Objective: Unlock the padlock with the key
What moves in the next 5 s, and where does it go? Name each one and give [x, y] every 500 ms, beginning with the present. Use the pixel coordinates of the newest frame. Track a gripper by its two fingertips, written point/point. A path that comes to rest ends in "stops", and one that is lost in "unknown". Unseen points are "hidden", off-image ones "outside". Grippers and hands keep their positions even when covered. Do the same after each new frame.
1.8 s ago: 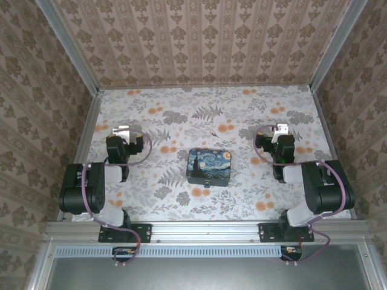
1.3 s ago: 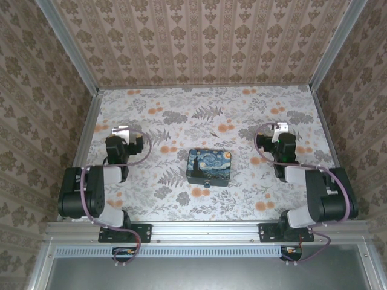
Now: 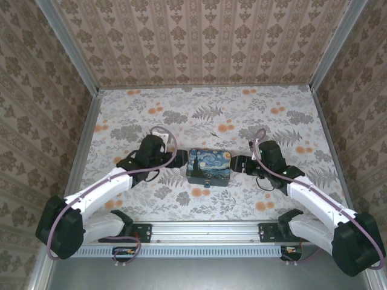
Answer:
Starry Night tin box: [209, 167] [206, 167] [192, 163] [172, 155] [172, 139] [190, 121] [204, 119] [205, 128] [205, 137] [206, 141] [208, 142]
small teal padlock: [207, 185] [205, 184] [193, 180] [176, 170] [179, 152] [194, 135] [207, 134] [207, 143] [206, 153] [205, 157] [205, 158]
small metal key: [214, 135] [214, 135] [214, 135] hidden hidden [214, 135] [215, 135] [216, 145] [217, 154] [218, 159] [219, 161]
robot's left gripper: [165, 152]/[184, 154] [172, 160]/[190, 159] [169, 165]/[185, 161] [150, 165]/[166, 156] [155, 149]/[170, 140] [174, 125]/[189, 118] [189, 124]/[204, 119] [193, 130]/[208, 126] [190, 142]/[206, 139] [187, 140]/[203, 136] [189, 136]/[205, 132]
robot's right gripper: [230, 162]/[242, 164] [221, 172]/[231, 174] [207, 167]/[213, 167] [182, 149]/[188, 150] [184, 130]/[190, 131] [203, 114]/[209, 116] [218, 116]/[224, 118] [223, 126]/[228, 129] [220, 139]/[225, 142] [217, 136]/[222, 139] [215, 136]/[224, 142]

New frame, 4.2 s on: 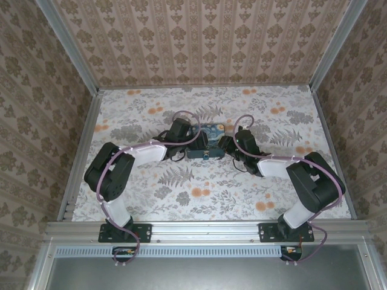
robot's left gripper: [189, 144]/[205, 140] [186, 138]/[202, 134] [190, 138]/[207, 133] [181, 141]/[197, 135] [178, 142]/[195, 136] [177, 140]/[193, 135] [172, 144]/[190, 141] [174, 146]/[192, 144] stops
robot's right gripper: [220, 141]/[225, 144] [216, 135]/[222, 138] [217, 139]/[227, 145] [218, 148]/[227, 151] [219, 140]/[228, 144] [222, 144]/[232, 148] [215, 164]/[225, 165] [214, 165]/[223, 165] [212, 159]/[222, 158] [210, 163]/[220, 162] [208, 180]/[217, 178]

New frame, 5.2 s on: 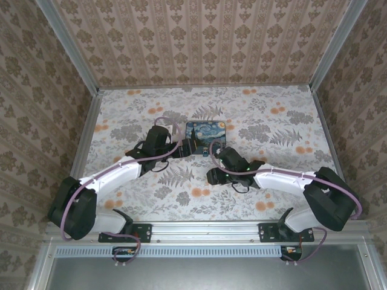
small metal key: hidden hidden hidden hidden hidden hidden [206, 145] [200, 133] stops
robot's left gripper: [176, 148]/[193, 145] [167, 147]/[185, 141] [167, 146]/[184, 139] [168, 147]/[184, 140] [170, 148]/[186, 141] [177, 150]/[190, 141] [190, 144]/[196, 132] [201, 136]/[200, 123] [205, 132]/[201, 120] [204, 133]/[200, 123] [203, 133]/[200, 124]
robot's right gripper: [210, 177]/[220, 175] [207, 180]/[217, 177] [209, 178]/[217, 176] [211, 174]/[211, 174] [208, 174]/[209, 174] [210, 162]/[211, 162] [210, 139]/[210, 139] [202, 129]/[202, 130] [201, 129]/[201, 129] [203, 131]/[204, 131] [205, 133]/[205, 133]

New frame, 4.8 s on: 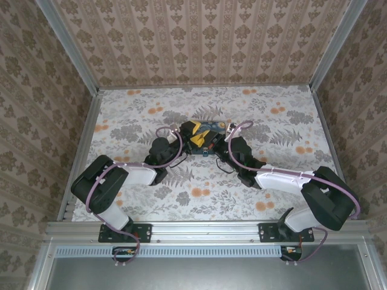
robot's left gripper: [204, 134]/[200, 124] [203, 132]/[200, 125] [201, 132]/[200, 128] [202, 133]/[201, 128] [203, 135]/[201, 130] [204, 137]/[201, 128] [203, 135]/[201, 127] [202, 136]/[200, 129] [202, 135]/[201, 130] stops

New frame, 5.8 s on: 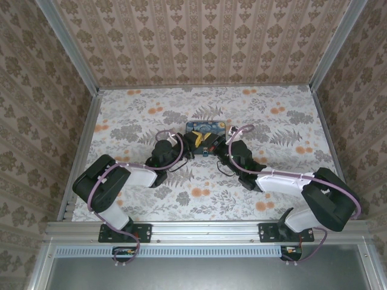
small metal key: [203, 138] [203, 138] [204, 135] [206, 136] [205, 132] [204, 130] [204, 130] [204, 129] [204, 128] [203, 129] [206, 135]
robot's left gripper: [201, 135]/[201, 135] [199, 133]/[199, 133] [202, 127]/[202, 127] [207, 128]/[207, 128] [207, 125]/[207, 125] [206, 123]/[206, 123] [206, 122]/[206, 122] [203, 124]/[207, 121] [198, 123]/[202, 120] [199, 123]/[203, 120] [188, 121]/[192, 118]
robot's right gripper: [207, 135]/[207, 135] [220, 132]/[232, 141] [220, 134]/[231, 138] [208, 132]/[210, 133] [206, 130]/[208, 131] [203, 131]/[204, 131] [204, 130]/[204, 131] [205, 130]/[206, 130] [205, 131]/[206, 131] [205, 131]/[205, 131] [208, 137]/[209, 137]

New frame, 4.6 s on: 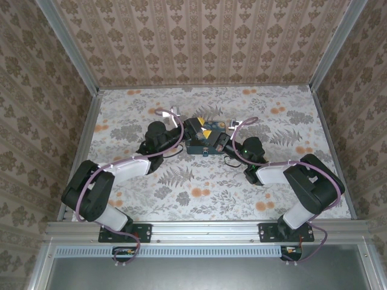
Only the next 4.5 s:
small metal key: [203, 129] [207, 136] [210, 138] [214, 140] [215, 131] [213, 127] [212, 129] stops
robot's left gripper: [199, 123]/[203, 120] [187, 120]/[191, 117] [187, 125]/[192, 122] [195, 141]/[200, 137] [201, 160]/[208, 161] [201, 158]/[208, 160] [202, 154]/[209, 156] [206, 152]/[213, 154] [208, 150]/[215, 152] [209, 149]/[215, 149]
robot's right gripper: [205, 132]/[205, 132] [210, 139]/[210, 138] [211, 145]/[211, 145] [215, 143]/[215, 143] [219, 128]/[219, 128] [214, 123]/[214, 123] [213, 126]/[214, 126] stops

